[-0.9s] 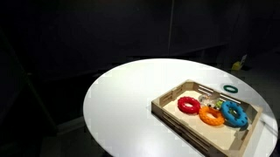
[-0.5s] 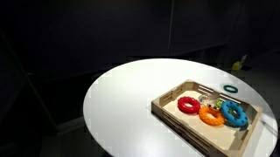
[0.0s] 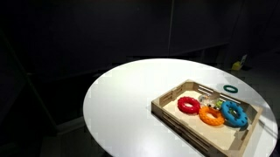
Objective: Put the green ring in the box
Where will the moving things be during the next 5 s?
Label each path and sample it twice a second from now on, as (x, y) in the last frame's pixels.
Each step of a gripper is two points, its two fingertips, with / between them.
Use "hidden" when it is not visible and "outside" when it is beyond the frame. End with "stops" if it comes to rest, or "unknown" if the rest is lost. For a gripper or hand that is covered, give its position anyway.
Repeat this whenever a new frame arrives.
gripper: outside outside/(272, 52) (274, 58)/(256, 59) (265, 67)/(247, 70) (264, 68)/(246, 70) (257, 69)/(239, 71) (248, 76)/(230, 78) (240, 81)/(224, 83) (239, 85)/(223, 87) (238, 87)/(222, 89) (239, 88)/(222, 90)

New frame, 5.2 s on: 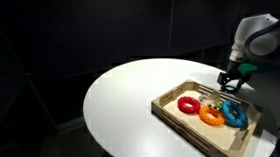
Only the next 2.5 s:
green ring: (231, 89) (228, 87) (223, 81) (218, 83) (214, 89) (209, 96)
gripper: (238, 88)/(222, 90) (234, 87)/(222, 88) (228, 81)/(216, 81) (223, 80)/(211, 79) (221, 88)/(208, 88) (229, 93)/(212, 94)

